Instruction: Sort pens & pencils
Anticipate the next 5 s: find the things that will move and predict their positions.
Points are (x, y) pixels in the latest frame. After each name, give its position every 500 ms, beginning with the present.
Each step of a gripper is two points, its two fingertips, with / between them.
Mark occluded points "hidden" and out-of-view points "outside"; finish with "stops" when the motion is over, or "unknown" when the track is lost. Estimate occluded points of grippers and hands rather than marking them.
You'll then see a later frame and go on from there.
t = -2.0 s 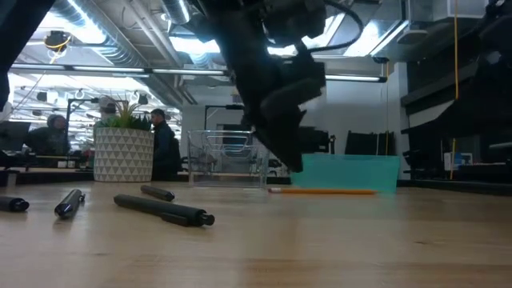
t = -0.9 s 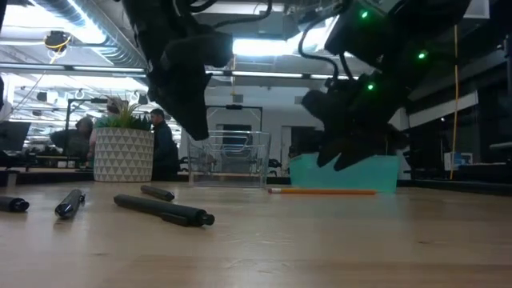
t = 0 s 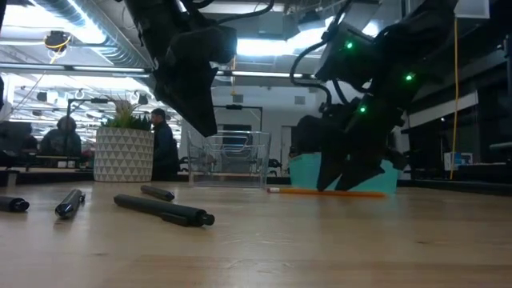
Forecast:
orange pencil: (327, 193) (346, 196) (346, 199) (333, 202) (329, 203) (337, 203) (345, 203) (345, 203) (342, 200) stops
robot's left gripper: (210, 135)/(213, 134) (210, 135)/(214, 133) (210, 135)/(213, 133) (209, 135)/(212, 134) (207, 136)/(211, 134) (217, 131)/(220, 129) (216, 132)/(219, 129) (223, 128)/(226, 125) (226, 126)/(229, 124) (235, 120)/(237, 117) (254, 159)/(258, 153)
robot's right gripper: (318, 195)/(335, 198) (355, 216)/(360, 212) (412, 240)/(392, 229) (408, 238)/(402, 235) (399, 224)/(398, 223) (404, 203)/(404, 203) (399, 150)/(399, 150) (390, 167)/(390, 167) (388, 204)/(388, 204) (389, 214)/(389, 214) (390, 215)/(390, 215)

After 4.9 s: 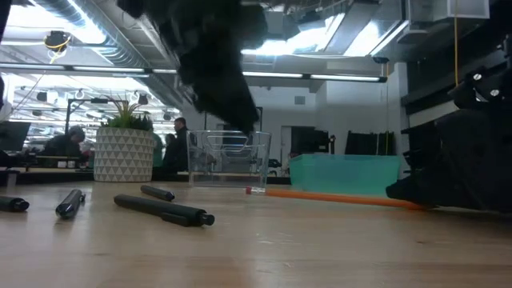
orange pencil: (340, 198) (340, 198) (340, 198) (336, 198) (341, 159) (334, 108) (325, 121) (325, 142) hidden hidden hidden
robot's left gripper: (252, 133)/(255, 124) (265, 184)/(271, 183) (269, 203)/(273, 206) (269, 205)/(269, 206) (269, 191)/(270, 191) (313, 102)/(314, 102) (312, 133)/(314, 132) (315, 146)/(316, 146) (317, 138)/(329, 134) (301, 76)/(311, 68) (219, 61)/(225, 58)
robot's right gripper: (390, 214)/(390, 214) (390, 215)/(390, 215) (390, 214)/(390, 214) (388, 209)/(389, 209) (413, 81)/(417, 90) outside outside outside outside outside outside/(424, 12)

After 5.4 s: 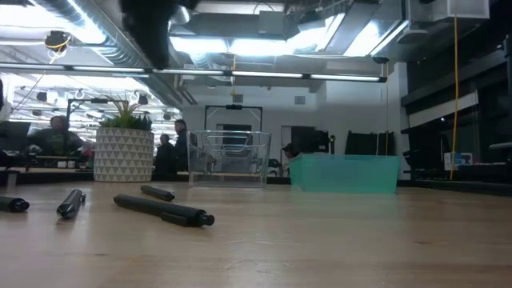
black pen: (158, 193) (158, 193) (158, 193) (158, 193) (158, 193) (159, 193) (157, 192) (159, 179) (170, 160) (203, 146) (230, 136)
robot's left gripper: (161, 70)/(165, 67) (158, 71)/(157, 57) (150, 84)/(145, 72) (155, 135)/(153, 126) (167, 165)/(161, 161) (163, 190)/(151, 190) (164, 202)/(160, 203) (163, 201)/(163, 202) (190, 147)/(191, 147) (251, 84)/(252, 83) (238, 139)/(239, 138)
robot's right gripper: outside outside/(270, 19) (210, 69)/(219, 79) (250, 86)/(256, 95) (354, 41)/(356, 48) outside outside outside outside outside outside

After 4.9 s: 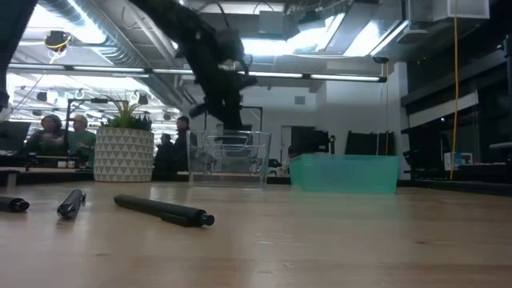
black pen: (230, 134) (230, 144) (229, 181) stops
black pen: (164, 210) (164, 210) (164, 210) (164, 210) (164, 210) (164, 210) (164, 210) (164, 210) (164, 197) (165, 181) (165, 165)
black pen: (70, 203) (70, 203) (70, 203) (70, 203) (70, 203) (70, 203) (70, 203) (70, 203) (58, 204) (44, 205) (29, 206)
robot's left gripper: (239, 131)/(240, 130) (238, 142)/(240, 141) (237, 142)/(243, 140) (248, 71)/(251, 62) (208, 61)/(208, 52) (182, 94)/(176, 85) (186, 139)/(178, 131) (181, 183)/(164, 182) (167, 206)/(145, 209) (158, 224)/(147, 228) (165, 203)/(163, 203)

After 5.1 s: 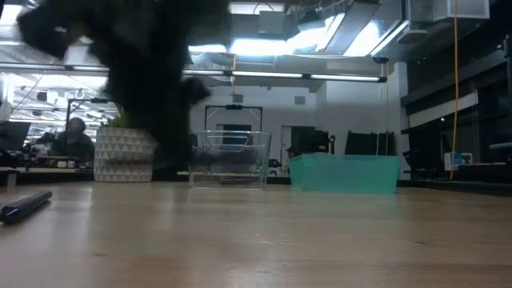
black pen: (166, 162) (226, 80) (238, 106) (237, 128) (237, 149) (235, 182) stops
robot's left gripper: (183, 166)/(182, 166) (237, 65)/(237, 64) (240, 112)/(241, 112) (241, 128)/(242, 128) (242, 126)/(247, 125) (250, 91)/(254, 85) (216, 44)/(218, 34) (153, 65)/(155, 55) (125, 96)/(134, 90) (42, 164)/(61, 165) (8, 184)/(32, 186)

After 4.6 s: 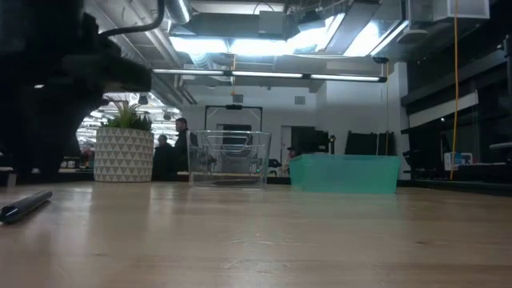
black pen: (26, 206) (26, 206) (26, 206) (26, 206) (26, 206) (26, 206) (26, 206) (30, 206) (48, 203) (126, 175) (218, 81)
robot's left gripper: (27, 174)/(48, 176) (11, 184)/(35, 186) (16, 180)/(15, 183) (40, 180)/(21, 183) (45, 181)/(18, 184) (48, 182)/(17, 184) (44, 199)/(12, 202) (56, 218)/(26, 224) (67, 218)/(62, 219) (133, 180)/(130, 181) (222, 84)/(222, 83)

